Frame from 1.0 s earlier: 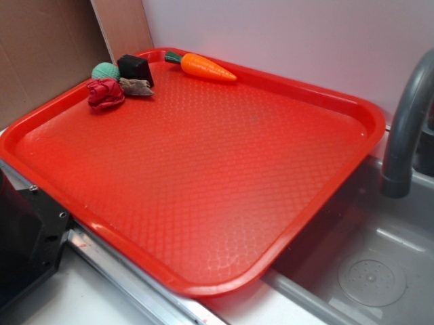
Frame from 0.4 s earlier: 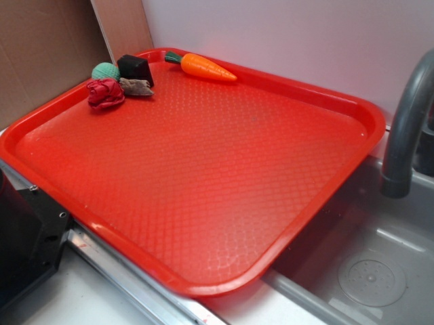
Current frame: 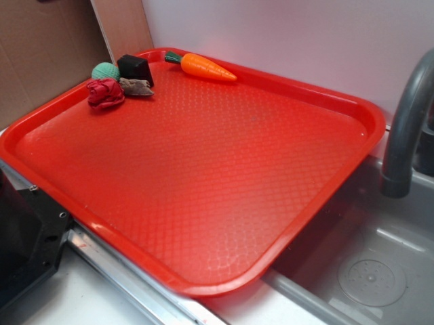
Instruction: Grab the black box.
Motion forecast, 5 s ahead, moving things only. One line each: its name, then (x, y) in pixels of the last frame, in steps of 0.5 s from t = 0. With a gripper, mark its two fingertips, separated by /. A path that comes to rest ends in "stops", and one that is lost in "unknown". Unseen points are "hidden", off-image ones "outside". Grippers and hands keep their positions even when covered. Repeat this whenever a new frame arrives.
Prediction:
red crumpled paper: (105, 93) (105, 93) (105, 93) (105, 93) (105, 93) (105, 93) (105, 93) (105, 93) (105, 93) (100, 97) (96, 102)
robot's right gripper: outside (74, 24)/(123, 1) (73, 23)/(122, 1) (84, 52)/(127, 30) (107, 71)/(147, 52) (107, 66)/(146, 48) (108, 66)/(147, 49) (113, 64)/(151, 47) (121, 74)/(160, 59) (126, 88)/(164, 75) (132, 88)/(164, 77)

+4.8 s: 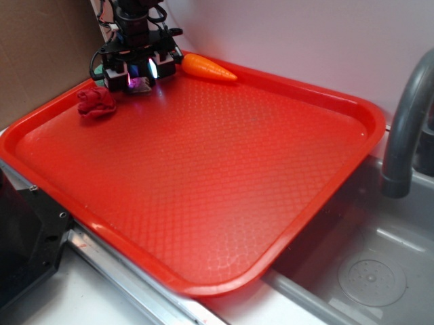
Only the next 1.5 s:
black box: (138, 71) (138, 71) (123, 42) (107, 7)
robot's right gripper: (132, 87)/(164, 76) (132, 88)/(164, 77) (123, 64)/(152, 56) (98, 4)/outside

